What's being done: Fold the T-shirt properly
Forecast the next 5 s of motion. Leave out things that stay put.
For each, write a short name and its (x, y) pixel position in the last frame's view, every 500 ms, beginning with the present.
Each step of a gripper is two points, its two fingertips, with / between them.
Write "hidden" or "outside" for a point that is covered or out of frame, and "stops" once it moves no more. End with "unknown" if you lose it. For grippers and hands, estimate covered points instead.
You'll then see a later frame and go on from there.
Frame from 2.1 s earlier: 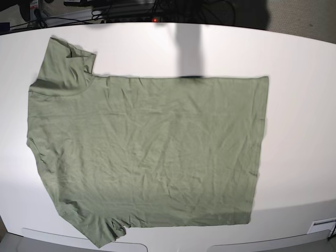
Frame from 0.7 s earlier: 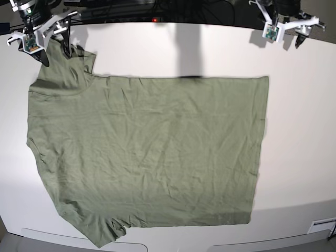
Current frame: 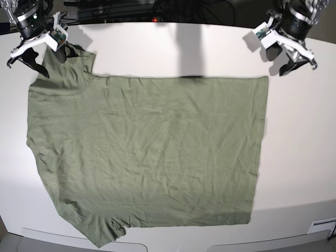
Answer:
robot's left gripper: (279, 74)/(269, 59) (279, 83)/(271, 70) (261, 73)/(256, 61) (262, 82)/(257, 71) (261, 82)/(258, 76) (258, 82)/(257, 81) (256, 80)/(255, 79) (256, 80)/(256, 79) stops
robot's right gripper: (65, 56)/(51, 71) (64, 58)/(51, 73) (63, 66)/(49, 80) (62, 65)/(48, 80) (61, 65)/(48, 80) (69, 39)/(53, 58) (49, 29)/(36, 47) (57, 37)/(44, 56) (72, 27)/(60, 46) (53, 27)/(44, 47) (58, 28)/(53, 39)

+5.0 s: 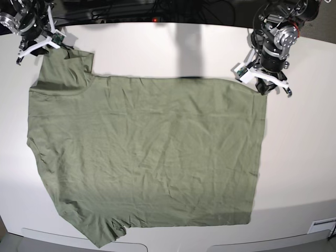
olive green T-shirt: (142, 148) (142, 148) (142, 148) (143, 147) (144, 147) (143, 151) (141, 152) (142, 153) (143, 159) (145, 164) (145, 165)
robot's left gripper: (258, 79)/(258, 78) (258, 79)/(258, 78) (261, 79)/(261, 78) (267, 77)/(266, 76) (265, 96)/(265, 95) (259, 126)/(259, 125) (258, 132)/(257, 131) (263, 131)/(262, 130) (261, 131)/(260, 131) (263, 133)/(263, 133) (266, 138)/(266, 137)
robot's right gripper: (58, 28)/(53, 39) (59, 32)/(59, 33) (62, 36)/(62, 36) (49, 51)/(48, 51) (49, 69)/(48, 70) (43, 103)/(42, 103) (35, 110)/(35, 110) (53, 113)/(53, 113) (53, 138)/(53, 138) (46, 150)/(46, 151) (49, 152)/(49, 152)

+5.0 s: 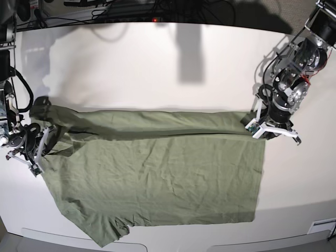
robot's left gripper: (266, 138)/(266, 137) (263, 139)/(262, 138) (269, 157)/(265, 153) (279, 155)/(274, 151) (241, 154)/(235, 152) (236, 138)/(230, 136) (237, 138)/(230, 136) (237, 134)/(231, 132) stops
robot's right gripper: (49, 152)/(49, 152) (50, 149)/(49, 149) (50, 148)/(50, 148) (50, 148)/(50, 149) (50, 149)/(50, 149) (51, 157)/(51, 157) (56, 174)/(49, 178) (70, 160)/(58, 167) (76, 140)/(66, 148) (94, 146)/(82, 153) (106, 164)/(94, 171)

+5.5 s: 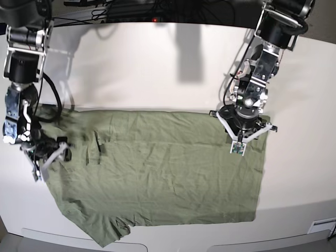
olive green T-shirt: (145, 166) (145, 166) (145, 166) (145, 166) (142, 162) (143, 159) (145, 154) (147, 151) (149, 146) (151, 140) (154, 129)
robot's left gripper: (237, 130)/(231, 128) (234, 125)/(228, 123) (229, 122)/(223, 120) (228, 120)/(222, 119) (229, 117)/(224, 116) (239, 111)/(235, 110) (245, 102)/(241, 101) (250, 96)/(246, 94) (242, 86)/(238, 83) (249, 79)/(245, 76) (270, 67)/(266, 65)
robot's right gripper: (71, 162)/(59, 163) (74, 131)/(62, 134) (74, 132)/(63, 135) (72, 124)/(61, 127) (70, 109)/(58, 114) (78, 105)/(67, 110) (83, 90)/(71, 96) (83, 89)/(71, 96) (89, 90)/(77, 97) (96, 70)/(84, 78) (86, 61)/(74, 69)

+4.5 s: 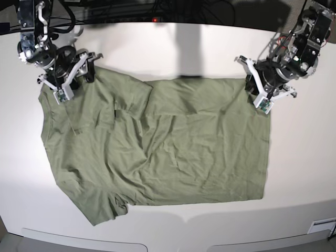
olive green T-shirt: (151, 140) (154, 129) (158, 118) (159, 108) (158, 104) stops
robot's left gripper: (249, 79)/(245, 76) (270, 67)/(266, 65) (273, 47)/(269, 44) (273, 45)/(269, 42) (272, 42)/(268, 39) (273, 42)/(269, 40) (274, 50)/(270, 47) (294, 81)/(290, 79) (332, 92)/(328, 90) (335, 92)/(331, 91) (301, 76)/(295, 73)
robot's right gripper: (96, 70)/(84, 78) (86, 61)/(74, 69) (88, 51)/(75, 59) (86, 37)/(73, 45) (74, 41)/(61, 48) (73, 52)/(60, 58) (75, 64)/(61, 71) (80, 78)/(66, 86) stops

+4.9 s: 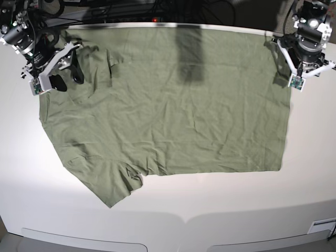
robot's left gripper: (303, 76)/(296, 73) (306, 77)/(284, 66) (294, 82)/(270, 73) (292, 88)/(267, 80) (287, 86)/(262, 80) (283, 92)/(257, 86) (280, 118)/(255, 110) (281, 136)/(255, 128) (273, 166)/(250, 155) (292, 190)/(274, 187) (279, 150)/(263, 148)
robot's right gripper: (81, 79)/(67, 87) (83, 78)/(68, 86) (87, 76)/(65, 88) (83, 68)/(61, 81) (89, 72)/(67, 84) (103, 89)/(81, 97) (109, 118)/(86, 125) (108, 123)/(86, 130) (104, 155)/(80, 161) (105, 153)/(81, 160) (105, 148)/(81, 155)

